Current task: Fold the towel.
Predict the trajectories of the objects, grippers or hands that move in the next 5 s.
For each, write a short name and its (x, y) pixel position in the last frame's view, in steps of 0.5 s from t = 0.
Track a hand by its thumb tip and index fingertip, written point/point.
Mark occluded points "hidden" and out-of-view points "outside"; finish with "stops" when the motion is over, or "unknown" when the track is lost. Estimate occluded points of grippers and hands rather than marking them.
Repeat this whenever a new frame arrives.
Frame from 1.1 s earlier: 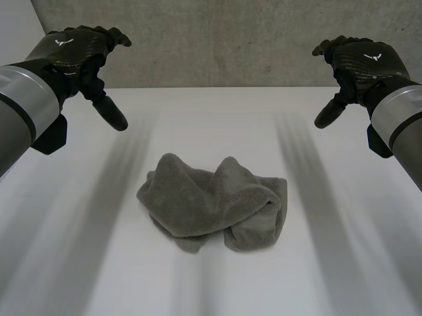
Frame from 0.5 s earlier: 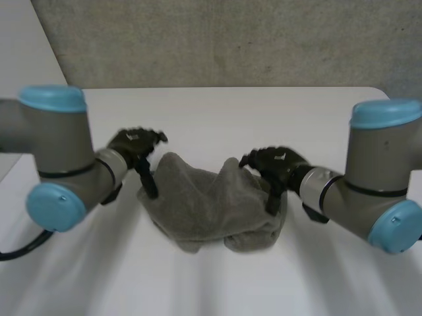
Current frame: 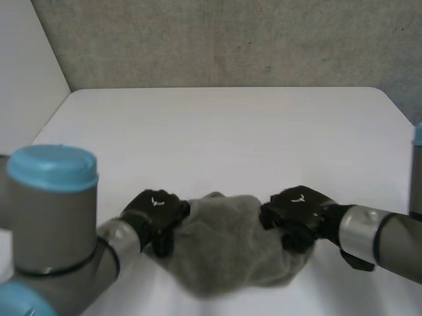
gray towel: (228, 242) (231, 255) (234, 237) (221, 203) (214, 200) (212, 210) (215, 208) (215, 207) (223, 197) (254, 153) (248, 154)
left robot hand: (164, 253)/(185, 214) (155, 274)/(183, 207) (165, 228)/(179, 194) (165, 218)/(174, 187) (160, 222)/(178, 173) (144, 241)/(173, 181) (128, 253)/(152, 211) (128, 247)/(147, 213) (127, 228)/(140, 201) (123, 142)/(130, 122) (134, 122)/(143, 104)
right robot hand: (286, 245)/(266, 225) (305, 228)/(278, 191) (259, 213)/(245, 193) (281, 201)/(264, 181) (295, 209)/(278, 191) (304, 222)/(288, 204) (310, 221)/(295, 203) (311, 221)/(296, 204) (320, 201)/(305, 184) (348, 117)/(334, 100) (322, 114)/(309, 100)

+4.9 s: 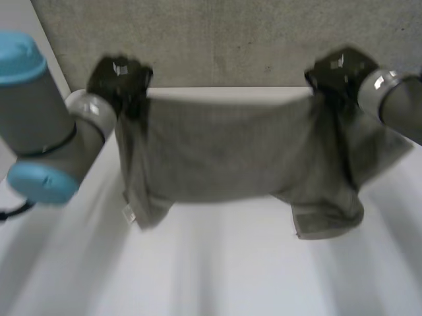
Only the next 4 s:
gray towel: (254, 158) (225, 138) (227, 159) (230, 169) (230, 169) (230, 169) (226, 156) (226, 167) (228, 168)
left robot hand: (134, 116)/(143, 97) (134, 147)/(141, 131) (120, 190)/(126, 172) (113, 201)/(121, 182) (114, 202)/(121, 184) (114, 202)/(121, 184) (105, 184)/(112, 163) (115, 199)/(123, 179) (115, 199)/(123, 179)
right robot hand: (326, 105)/(313, 92) (306, 146)/(292, 129) (314, 193)/(302, 175) (332, 215)/(316, 195) (332, 219)/(315, 199) (324, 212)/(312, 197) (351, 163)/(345, 149) (340, 192)/(331, 179) (341, 201)/(333, 189)

